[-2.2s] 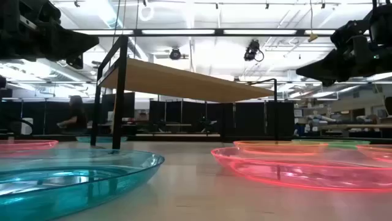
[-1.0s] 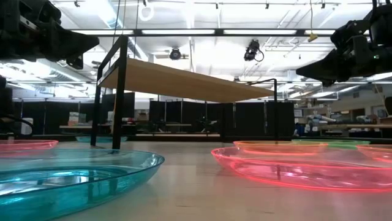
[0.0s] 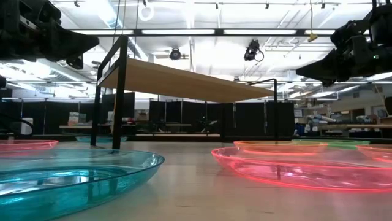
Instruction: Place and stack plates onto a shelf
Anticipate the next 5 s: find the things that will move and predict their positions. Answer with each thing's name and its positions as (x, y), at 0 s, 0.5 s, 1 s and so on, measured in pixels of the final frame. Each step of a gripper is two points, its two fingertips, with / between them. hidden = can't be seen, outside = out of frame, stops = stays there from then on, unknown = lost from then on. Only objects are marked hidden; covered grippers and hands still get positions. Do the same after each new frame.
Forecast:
robot's right gripper: (296, 73)/(296, 73) (296, 73)/(296, 73) (296, 72)/(295, 75) (294, 68)/(295, 83) (297, 51)/(300, 67) (306, 56)/(314, 64) (313, 85)/(322, 90) (312, 101)/(320, 109) (309, 124)/(317, 128) (313, 132)/(319, 135) (315, 140)/(318, 142)

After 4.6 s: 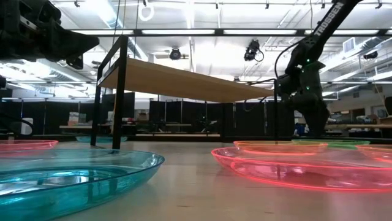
translucent green plate: (330, 144) (330, 144) (330, 144) (326, 143) (322, 142) (321, 139) (318, 134) (301, 117) (277, 82) (255, 54) (234, 39)
robot's right gripper: (313, 134)/(318, 137) (315, 140)/(318, 143) (316, 143)/(318, 144) (317, 143)/(318, 144) (317, 143)/(318, 143) (321, 142)/(321, 142) (316, 127)/(316, 127) (301, 101)/(301, 101) (285, 67)/(285, 67) (265, 45)/(265, 45) (248, 33)/(248, 33)

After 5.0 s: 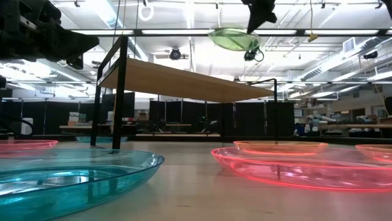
translucent green plate: (234, 39) (226, 28) (224, 64) (223, 68) (223, 72) (223, 76) (224, 81) stops
robot's left gripper: (98, 41)/(98, 41) (98, 41)/(98, 41) (98, 41)/(98, 41) (98, 41)/(98, 41) (98, 41)/(98, 41) (98, 41)/(98, 41) (98, 41)/(98, 41) (98, 41)/(98, 41) (98, 41)/(98, 41) (95, 13)/(94, 13) (98, 14)/(97, 6)
robot's right gripper: (248, 33)/(248, 33) (240, 28)/(240, 28) (236, 59)/(236, 59) (238, 74)/(238, 74) (236, 74)/(236, 74) (235, 74)/(236, 75) (235, 74)/(236, 75) (231, 72)/(234, 75) (231, 71)/(235, 75) stops

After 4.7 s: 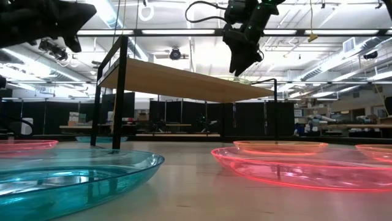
robot's left gripper: (96, 8)/(94, 6) (96, 23)/(98, 15) (100, 23)/(104, 18) (89, 55)/(93, 55) (90, 83)/(92, 84) (95, 106)/(97, 107) (106, 119)/(108, 119) (114, 129)/(118, 129) (122, 132)/(126, 133) (118, 138)/(122, 140) (119, 139)/(121, 140)
robot's right gripper: (231, 72)/(236, 76) (232, 71)/(237, 75) (230, 70)/(235, 74) (231, 70)/(235, 74) (231, 70)/(235, 74) (237, 54)/(240, 59) (243, 50)/(245, 55) stops

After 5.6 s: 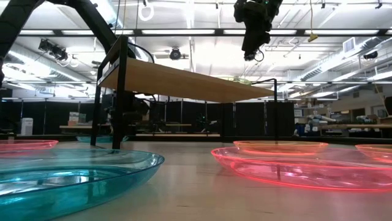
translucent blue plate: (102, 139) (100, 135) (98, 121) (103, 99) (119, 77) (146, 56) (159, 41) (165, 55) (167, 59) (165, 61) (164, 63)
robot's left gripper: (119, 139)/(120, 139) (115, 131)/(115, 131) (111, 110)/(111, 110) (111, 85)/(111, 85) (124, 62)/(124, 62) (141, 42)/(141, 42) (150, 22)/(150, 22) (156, 48)/(156, 48) (155, 51)/(155, 50) (151, 54)/(150, 54) (150, 55)/(149, 54)

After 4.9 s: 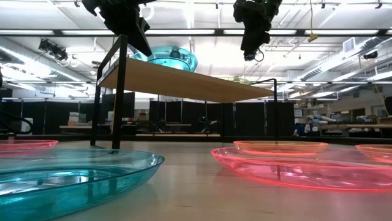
robot's right gripper: (242, 50)/(245, 55) (242, 50)/(245, 55) (242, 50)/(245, 55) (242, 50)/(245, 55) (243, 49)/(245, 55) (264, 42)/(264, 49) (290, 14)/(287, 24) (316, 47)/(319, 57) (310, 99)/(315, 106) (311, 130)/(317, 135) (307, 146)/(314, 149)

